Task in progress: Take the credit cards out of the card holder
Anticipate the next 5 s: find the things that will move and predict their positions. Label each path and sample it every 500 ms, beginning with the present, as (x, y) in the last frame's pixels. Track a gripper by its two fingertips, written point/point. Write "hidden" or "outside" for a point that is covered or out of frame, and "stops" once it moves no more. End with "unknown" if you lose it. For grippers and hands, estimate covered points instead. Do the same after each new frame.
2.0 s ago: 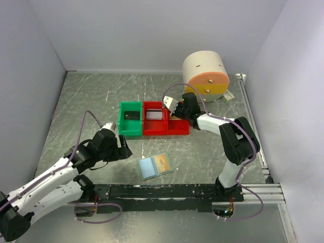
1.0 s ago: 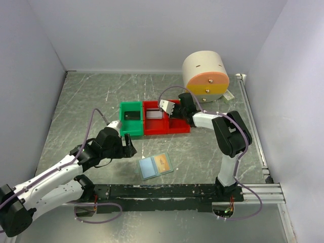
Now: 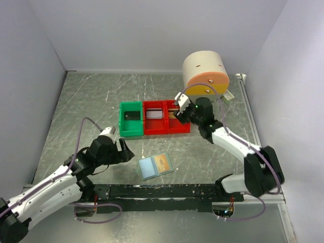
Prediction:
robot's left gripper: (121, 157)/(134, 155) (122, 161)/(135, 159) (130, 154)/(142, 152) (130, 154)/(143, 153) (131, 153)/(144, 151) (133, 153)/(145, 151) (143, 164)/(154, 163) (148, 173)/(158, 171) (156, 169)/(162, 167) (156, 169)/(160, 167) (154, 169)/(160, 167)
robot's right gripper: (175, 114)/(181, 106) (171, 119)/(181, 116) (175, 125)/(178, 126) (175, 123)/(178, 123) (173, 116)/(176, 115) (173, 113)/(181, 113) (165, 155)/(172, 154) (162, 160)/(167, 160) (164, 165)/(167, 165) stops

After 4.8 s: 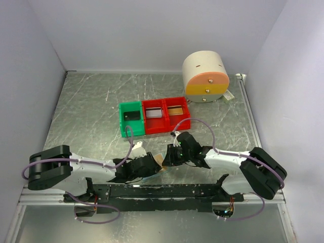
robot's left gripper: (155, 169)/(161, 167) (151, 169)/(157, 167) (154, 168)/(155, 168) (153, 168)/(153, 168) (153, 169)/(153, 169) (153, 169)/(153, 169) (151, 170)/(151, 170) (150, 170)/(150, 170) (150, 170)/(150, 170) (149, 171)/(152, 169) (152, 170)/(152, 169)
robot's right gripper: (162, 164)/(165, 164) (162, 164)/(165, 164) (162, 164)/(165, 164) (162, 164)/(165, 164) (161, 161)/(164, 160) (159, 165)/(162, 164) (159, 164)/(162, 164) (160, 164)/(163, 163) (156, 164)/(159, 163) stops

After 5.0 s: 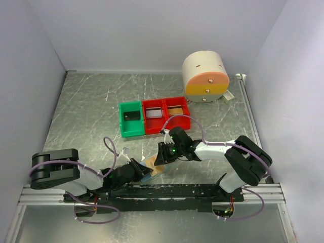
gold credit card: (154, 165) (153, 166) (153, 166) (152, 166) (143, 167) (147, 162) (154, 159) (155, 158) (156, 158) (162, 140) (170, 126)
robot's left gripper: (152, 170)/(152, 169) (150, 171)/(150, 171) (150, 171)/(152, 169) (151, 170)/(151, 170) (143, 170)/(143, 170) (146, 165)/(146, 165) (153, 163)/(153, 163) (154, 163)/(154, 163) (155, 163)/(155, 163) (150, 164)/(155, 164) (139, 163)/(150, 161)
robot's right gripper: (155, 164)/(158, 164) (155, 164)/(158, 163) (155, 164)/(158, 163) (155, 164)/(158, 163) (159, 151)/(166, 150) (163, 150)/(170, 150) (160, 154)/(161, 153) (158, 158)/(158, 157) (158, 158)/(158, 158) (159, 153)/(159, 153) (176, 127)/(177, 127)

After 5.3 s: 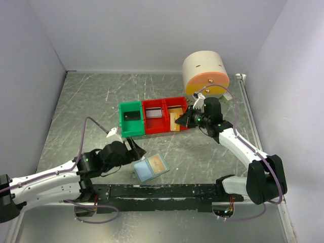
gold credit card: (175, 121) (180, 112) (178, 110) hidden hidden hidden hidden hidden hidden (175, 111) (175, 111)
robot's left gripper: (133, 155)/(145, 151) (118, 142)/(129, 138) (114, 139)/(126, 137) (113, 139)/(124, 136) (113, 139)/(124, 137) (113, 140)/(125, 137) (114, 140)/(125, 138) (115, 141)/(126, 139) (116, 142)/(127, 139) (116, 142)/(127, 139) (127, 150)/(136, 147)
robot's right gripper: (176, 121)/(176, 121) (180, 110)/(181, 110) (180, 112)/(181, 112) (179, 111)/(180, 110) (174, 107)/(175, 106) (173, 108)/(173, 107) (174, 112)/(175, 107) (174, 112)/(176, 107) (173, 112)/(175, 105) (174, 110)/(177, 103) (166, 111)/(173, 109)

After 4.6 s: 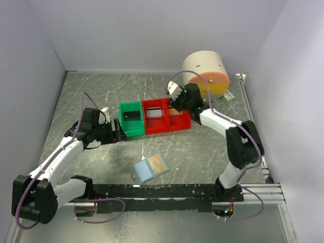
robot's left gripper: (117, 142)/(128, 139) (133, 155)/(142, 153) (144, 169)/(155, 167) (139, 176)/(149, 172) (139, 175)/(148, 172) (136, 174)/(147, 171) (137, 175)/(145, 173) stops
robot's right gripper: (174, 103)/(179, 96) (163, 132)/(169, 132) (158, 147)/(163, 147) (158, 160)/(162, 160) (158, 162)/(162, 163) (159, 162)/(164, 162) (157, 161)/(161, 161) (158, 160)/(162, 160) (159, 159)/(164, 159) (157, 162)/(162, 161) (155, 161)/(159, 161)

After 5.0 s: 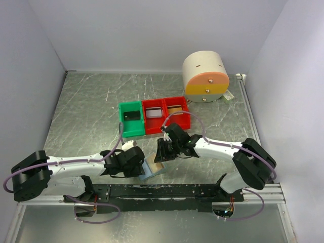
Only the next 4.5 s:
gold card with black stripe: (154, 162) (153, 162) (144, 168) (142, 170) (143, 169) (143, 169) (145, 167) stops
robot's left gripper: (137, 175)/(144, 173) (137, 174)/(144, 173) (128, 174)/(136, 171) (128, 172)/(136, 170) (136, 171)/(144, 169) (135, 174)/(140, 173) stops
robot's right gripper: (155, 161)/(159, 161) (148, 162)/(151, 162) (141, 168)/(144, 168) (143, 164)/(147, 163) (148, 167)/(151, 167) (148, 169)/(150, 169) (150, 166)/(151, 167) (151, 165)/(153, 166) (149, 166)/(151, 166) (152, 165)/(153, 165)

